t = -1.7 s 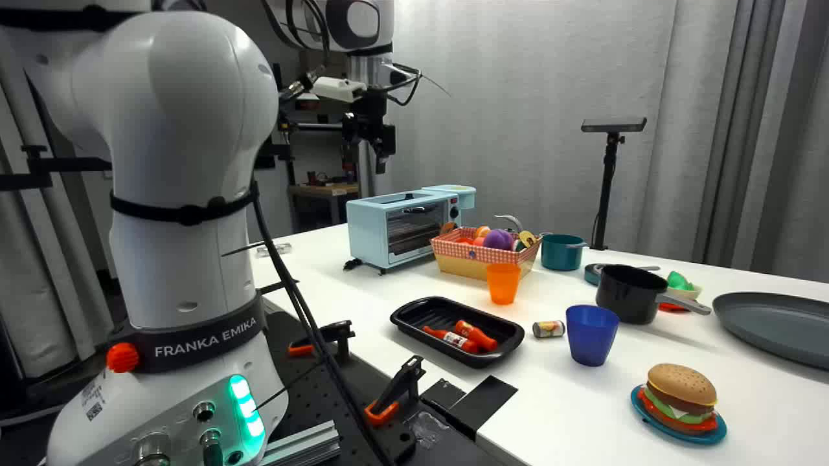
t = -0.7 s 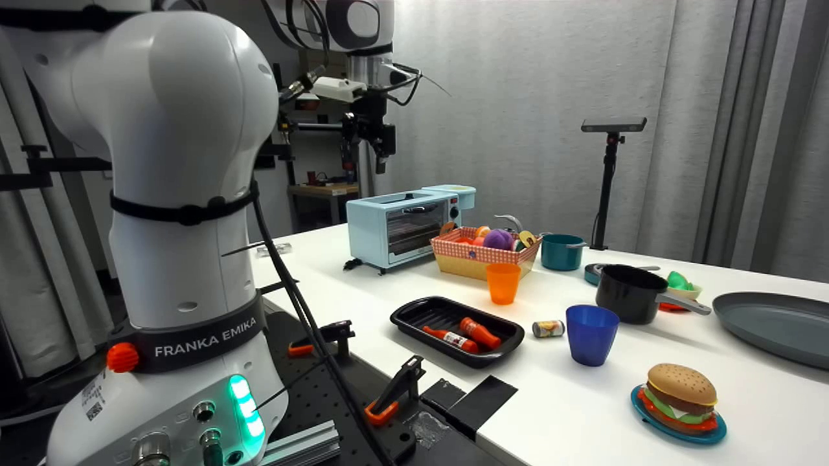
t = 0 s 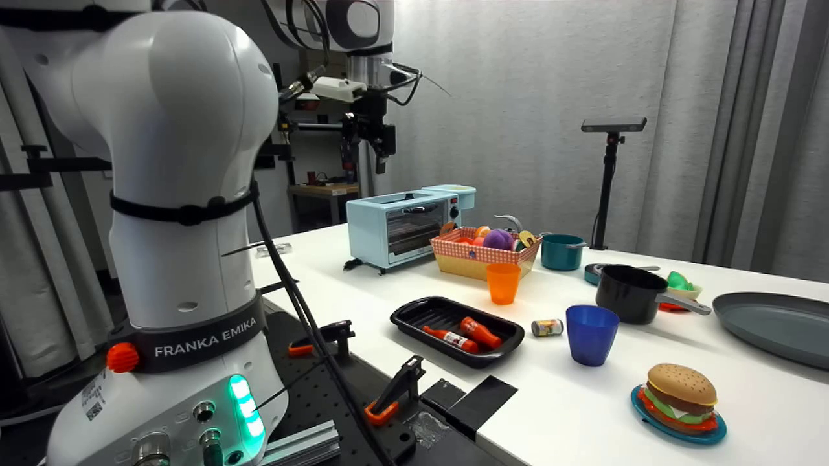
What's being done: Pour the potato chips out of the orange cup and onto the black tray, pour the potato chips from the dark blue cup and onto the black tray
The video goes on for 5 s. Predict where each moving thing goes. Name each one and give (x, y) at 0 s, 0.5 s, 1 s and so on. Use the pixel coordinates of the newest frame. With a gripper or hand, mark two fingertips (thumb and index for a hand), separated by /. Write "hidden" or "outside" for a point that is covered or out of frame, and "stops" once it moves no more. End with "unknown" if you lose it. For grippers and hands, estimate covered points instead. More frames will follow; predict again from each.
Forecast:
human hand: outside outside outside (0, 228)/(31, 221) (4, 244)/(50, 235) (13, 271)/(80, 259) (26, 290)/(92, 280) (36, 309)/(100, 298) (46, 318)/(105, 305) (59, 319)/(112, 306) (71, 322)/(123, 311)
gripper: (380, 173)/(355, 163) (380, 173)/(355, 163) (386, 178)/(361, 169) (419, 191)/(393, 185) (462, 200)/(433, 196) (500, 209)/(468, 206) (514, 225)/(482, 221) (532, 239)/(499, 234) (539, 255)/(505, 249) (537, 271)/(504, 264) (534, 277)/(501, 271)

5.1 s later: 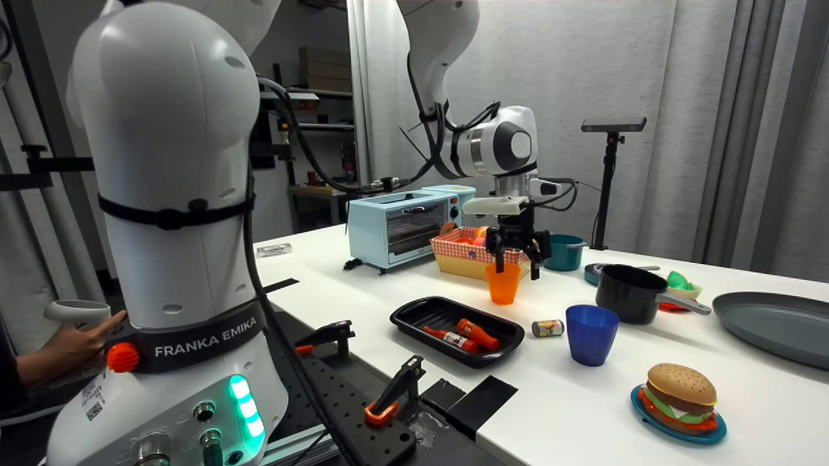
orange cup: (503, 283) (503, 283) (502, 282) (509, 278) (508, 251) (504, 229) (496, 216) (484, 217) (472, 218) (477, 217) (483, 206)
human hand: (74, 324)/(126, 313) (73, 324)/(115, 318) (60, 303)/(105, 301) (29, 271)/(80, 269) outside outside outside outside outside outside outside
gripper: (534, 278)/(502, 272) (527, 285)/(501, 281) (521, 286)/(514, 285) (526, 282)/(523, 281) (528, 258)/(526, 258) (520, 223)/(517, 223) (510, 210)/(508, 210) (487, 209)/(485, 210) (483, 212)/(480, 213) (493, 205)/(490, 207) (500, 187)/(497, 190)

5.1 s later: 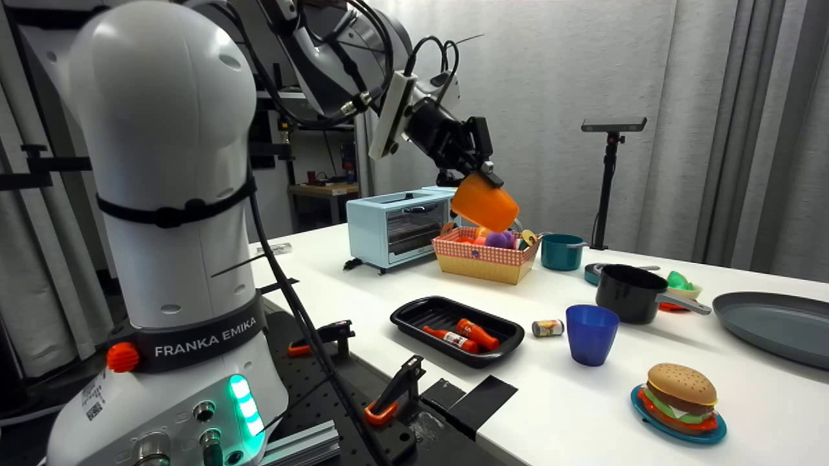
orange cup: (484, 203) (503, 191) (521, 179) (532, 167) (536, 154) (536, 154) (534, 147) (519, 159) (505, 172) (491, 185) (483, 199)
yellow potato chip: hidden hidden hidden hidden hidden hidden (487, 315) (490, 322) (493, 328) stops
gripper: (500, 184)/(498, 187) (515, 179)/(513, 183) (534, 160)/(532, 164) (538, 144)/(537, 148) (539, 129)/(539, 134) (538, 129)/(538, 133) (532, 121)/(533, 125) (524, 126)/(524, 130) (513, 143)/(513, 147) (498, 163)/(497, 167) (495, 183)/(494, 186)

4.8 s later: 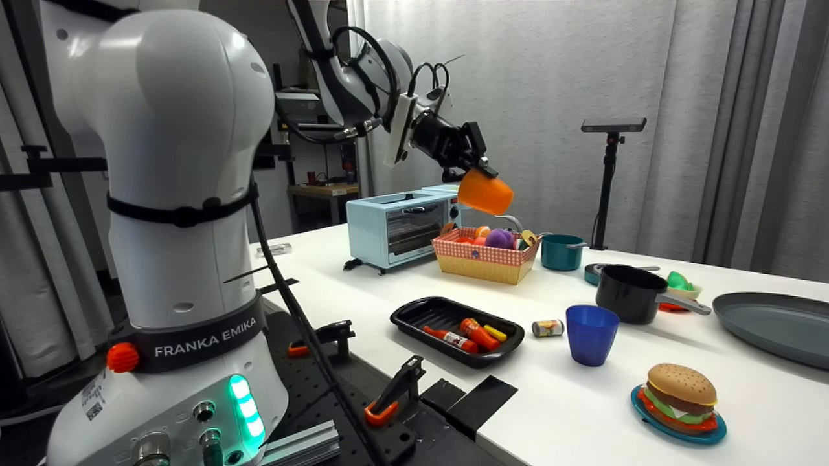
orange cup: (484, 193) (482, 208) (479, 216) (485, 229) (491, 242) (499, 255) (504, 265) (506, 272) (506, 275) stops
human hand: outside (0, 215)/(21, 225) (5, 238)/(48, 238) (28, 248)/(65, 258) (44, 264)/(73, 280) (50, 279)/(78, 295) (55, 289)/(83, 305) (59, 295)/(86, 311) stops
gripper: (495, 174)/(494, 177) (495, 195)/(493, 197) (492, 208)/(490, 209) (495, 223)/(493, 224) (503, 238)/(501, 238) (510, 254)/(508, 254) (516, 264)/(514, 264) (515, 273)/(513, 273) (513, 278)/(511, 277) (512, 279)/(511, 278) (519, 281)/(513, 276)

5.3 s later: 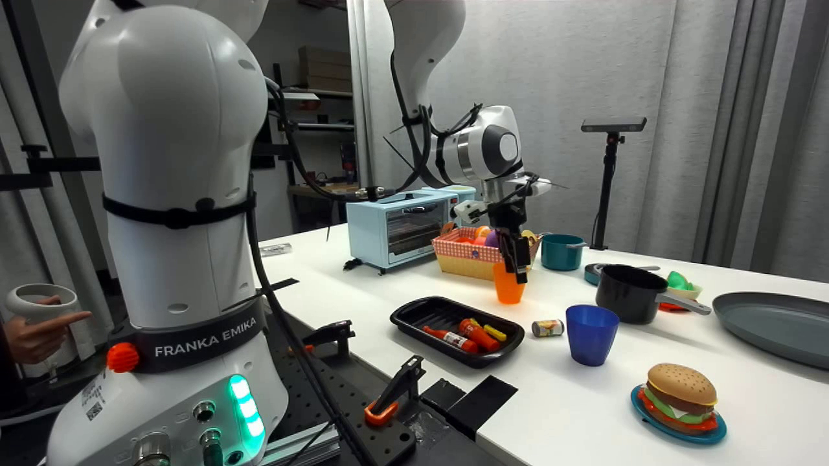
human hand: (58, 299)/(91, 313) (42, 276)/(75, 292) (12, 262)/(46, 278) (0, 246)/(6, 252) outside outside outside outside outside outside outside
gripper: (521, 281)/(511, 273) (526, 273)/(513, 263) (527, 257)/(513, 247) (537, 237)/(522, 229) (536, 238)/(521, 229) (538, 241)/(523, 233) (565, 244)/(555, 234) (566, 247)/(562, 239) (569, 251)/(573, 241) (582, 268)/(590, 255) (592, 286)/(598, 272)

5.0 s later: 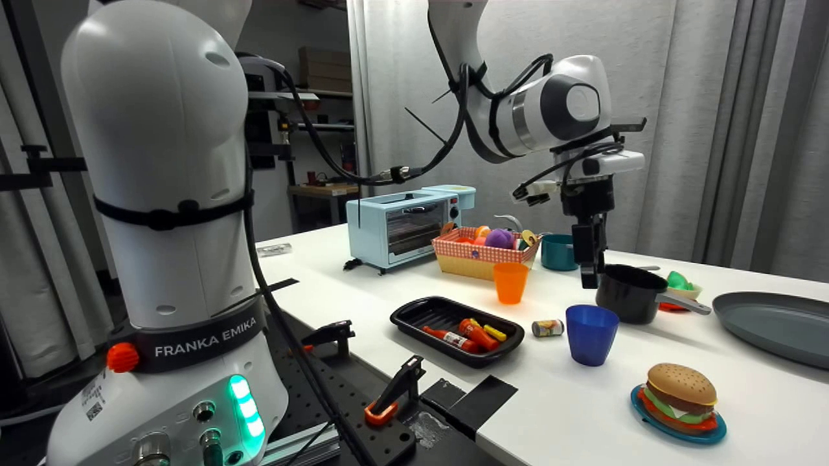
dark blue cup: (591, 334) (591, 334) (591, 334) (591, 334) (599, 332) (605, 327) (600, 309) (574, 289) (550, 279) (532, 277) (534, 274)
gripper: (592, 286)/(598, 272) (599, 302)/(604, 288) (604, 313)/(610, 298) (604, 323)/(609, 311) (606, 322)/(607, 320) (609, 315)/(609, 315) (603, 297)/(603, 296) (573, 277)/(572, 276) (550, 267)/(550, 267) (529, 269)/(529, 268) (536, 263)/(535, 263)

